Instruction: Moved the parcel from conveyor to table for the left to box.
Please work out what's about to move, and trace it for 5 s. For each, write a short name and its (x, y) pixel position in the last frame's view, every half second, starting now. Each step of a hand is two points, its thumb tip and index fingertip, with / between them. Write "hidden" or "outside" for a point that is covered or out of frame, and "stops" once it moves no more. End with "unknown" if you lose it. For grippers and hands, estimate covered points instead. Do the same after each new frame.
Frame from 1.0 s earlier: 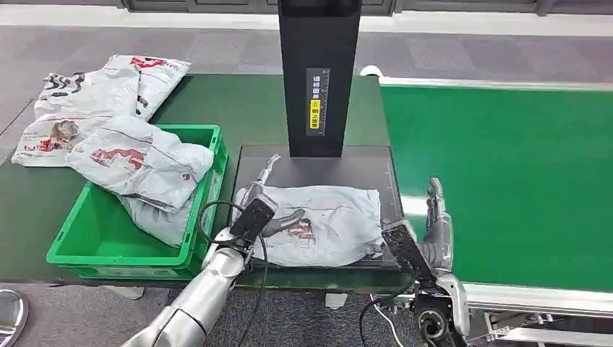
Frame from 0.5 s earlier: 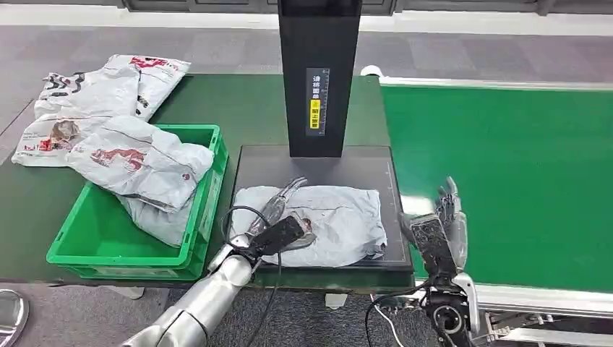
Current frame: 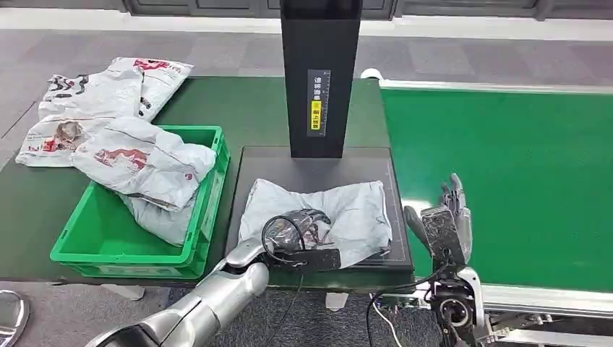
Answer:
grey plastic parcel with red print: (316, 223) (312, 194) (283, 153) (193, 131) (115, 161) (128, 177) (142, 172) (144, 168) stops
left robot hand: (322, 245)/(329, 221) (310, 197)/(305, 179) (282, 155)/(273, 142) (214, 134)/(207, 116) (151, 149)/(142, 132) (160, 170)/(151, 154) (178, 168)/(166, 149) (196, 146)/(179, 118) (215, 124)/(193, 88) (272, 145)/(249, 102) (314, 171)/(287, 124)
right robot hand: (407, 208)/(454, 174) (407, 206)/(455, 174) (408, 207)/(456, 174) (418, 211)/(467, 180) (437, 216)/(489, 189) (445, 225)/(497, 198) (452, 221)/(504, 195) (462, 213)/(511, 187) (472, 206)/(519, 179) (449, 192)/(488, 156) (427, 186)/(457, 143)

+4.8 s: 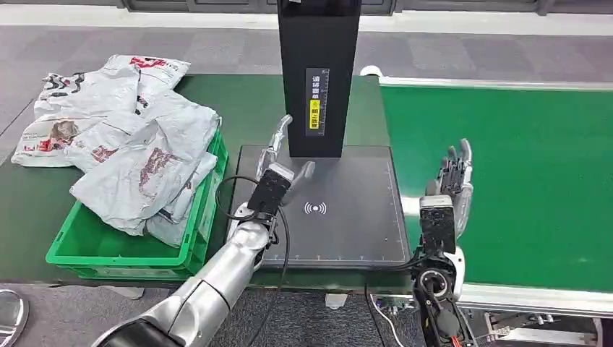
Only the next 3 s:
left robot hand: (312, 164)/(289, 117) (316, 182)/(284, 134) (319, 200)/(280, 151) (323, 207)/(287, 155) (328, 213)/(295, 159) stops
right robot hand: (431, 183)/(465, 140) (420, 191)/(447, 147) (410, 198)/(429, 153) (402, 203)/(422, 154) (394, 208)/(415, 155) (384, 206)/(413, 154) (374, 198)/(416, 152)

